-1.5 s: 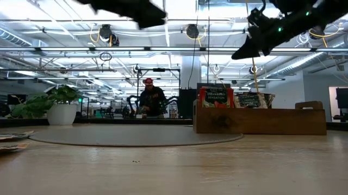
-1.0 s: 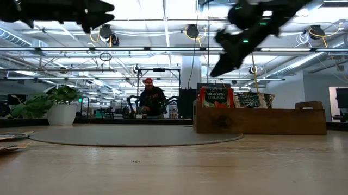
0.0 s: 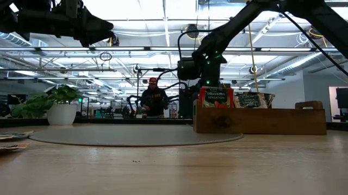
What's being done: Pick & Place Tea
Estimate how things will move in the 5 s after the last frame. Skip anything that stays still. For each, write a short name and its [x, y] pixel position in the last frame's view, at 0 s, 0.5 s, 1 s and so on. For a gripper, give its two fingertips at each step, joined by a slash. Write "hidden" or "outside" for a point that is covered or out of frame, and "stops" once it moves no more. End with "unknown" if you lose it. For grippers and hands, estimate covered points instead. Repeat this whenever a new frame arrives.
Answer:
brown vanilla cinnamon tea packet: hidden hidden hidden [240, 55] [233, 51] [229, 54] [229, 57] [229, 58] [224, 59] [216, 61] [207, 63]
robot's left gripper: [115, 33]/[115, 26] [115, 33]/[115, 26] [115, 33]/[115, 26] [115, 33]/[115, 26] [115, 23]/[114, 13] [129, 37]/[131, 24] [199, 39]/[206, 29] [222, 47]/[232, 35] [217, 55]/[227, 46] [226, 46]/[226, 46] [196, 37]/[196, 37]
robot's right gripper: [210, 133]/[213, 132] [204, 112]/[204, 112] [223, 74]/[223, 75] [242, 65]/[243, 65] [227, 60]/[228, 60] [227, 62]/[228, 62] [230, 69]/[231, 68] [227, 68]/[228, 68] [227, 68]/[228, 68] [227, 68]/[228, 67] [224, 68]/[227, 67]

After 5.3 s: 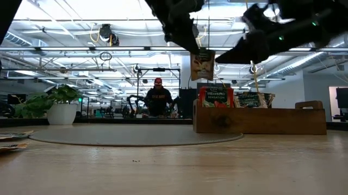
brown vanilla cinnamon tea packet: [202, 64] [205, 64] [208, 64] [208, 65] [218, 63] [241, 71] [256, 93] [255, 99] [255, 104] stops
robot's left gripper: [199, 52]/[199, 52] [198, 57]/[198, 57] [203, 52]/[203, 52] [203, 52]/[203, 52] [204, 51]/[205, 50] [192, 22]/[194, 20] [193, 21]/[196, 19] [193, 21]/[196, 19] [192, 24]/[195, 22] [191, 25]/[194, 23] [125, 65]/[127, 66]
robot's right gripper: [213, 65]/[214, 65] [216, 61]/[215, 62] [212, 61]/[212, 62] [208, 62]/[207, 62] [208, 60]/[208, 60] [250, 76]/[250, 76] [252, 92]/[252, 92] [257, 107]/[257, 107] [257, 110]/[256, 110] [255, 92]/[253, 92] [263, 30]/[258, 34]

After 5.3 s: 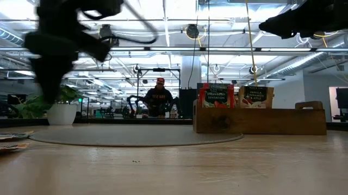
yellow tea packet: [10, 136] [16, 137] [21, 137] [26, 137] [27, 137] [25, 137] [16, 137] [18, 133] [100, 80] [170, 41] [180, 47]
robot's left gripper: [52, 103]/[49, 107] outside outside [17, 147]/[16, 148] [36, 96]/[36, 96] [13, 119]/outside outside outside [116, 62]/[116, 63] [184, 46]/[183, 47] [184, 55]/[184, 56]
robot's right gripper: [265, 25]/[259, 29] [265, 26]/[259, 31] [265, 30]/[259, 34] [264, 33]/[258, 37] [264, 33]/[258, 37] [264, 35]/[258, 39] [264, 35]/[258, 39] [264, 37]/[258, 40] [251, 27]/[248, 33] [219, 42]/[216, 49] [197, 36]/[191, 45]

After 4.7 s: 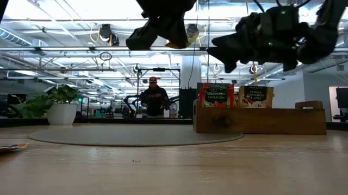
yellow tea packet: [183, 37] [178, 54] [174, 50] [175, 44] [177, 47] [179, 51] [181, 56] [254, 63] [262, 77] [270, 91] [278, 105]
robot's left gripper: [187, 46]/[187, 47] [182, 59]/[181, 59] [180, 52]/[180, 52] [179, 45]/[179, 46] [182, 51]/[182, 51] [184, 49]/[183, 51] [177, 19]/[182, 21] [155, 23]/[160, 22] [150, 32]/[156, 31] stops
robot's right gripper: [210, 45]/[206, 52] [195, 32]/[189, 41] [195, 39]/[189, 47] [194, 41]/[189, 49] [191, 36]/[186, 44] [187, 46]/[187, 46] [188, 57]/[188, 57] [260, 62]/[260, 62] [287, 86]/[287, 86] [284, 109]/[284, 109] [278, 104]/[278, 104]

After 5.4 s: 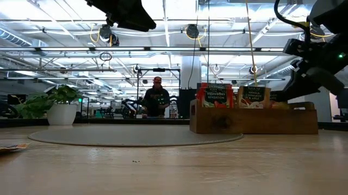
yellow tea packet: [278, 108] [273, 116] [273, 116] [273, 116] [275, 116] [273, 113] stops
robot's left gripper: [151, 29]/[158, 27] [151, 30]/[158, 27] [151, 29]/[158, 27] [151, 29]/[157, 28] [151, 29]/[157, 27] [151, 29]/[158, 27] [151, 29]/[158, 27] [154, 24]/[161, 20] [133, 52]/[138, 47] outside outside
robot's right gripper: [277, 104]/[277, 104] [275, 101]/[274, 99] [266, 88]/[265, 87] [285, 112]/[285, 112] [286, 129]/[286, 129] [277, 126]/[277, 126] [272, 99]/[272, 99] [231, 46]/[231, 46] [233, 51]/[233, 51] [232, 49]/[232, 49] [232, 48]/[232, 48]

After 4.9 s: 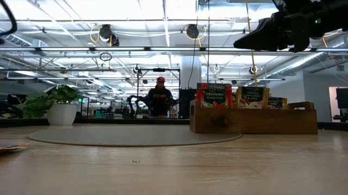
yellow tea packet: hidden hidden hidden hidden [181, 28] [210, 37] [211, 39] [212, 40] [233, 50] [259, 67] [282, 94]
robot's left gripper: outside outside outside [76, 64]/[76, 64] [187, 25]/[187, 25] [200, 33]/[200, 33] [202, 35]/[202, 35] [201, 37]/[201, 37] [201, 38]/[201, 38] [192, 51]/[192, 51] [192, 52]/[192, 51]
robot's right gripper: [232, 49]/[232, 49] [234, 51]/[234, 51] [235, 47]/[235, 47] [235, 41]/[235, 41] [234, 37]/[234, 37] [224, 52]/[221, 55] [223, 42]/[219, 45] [223, 27]/[223, 27] [238, 32]/[238, 32] [271, 52]/[271, 52] [287, 80]/[287, 80]

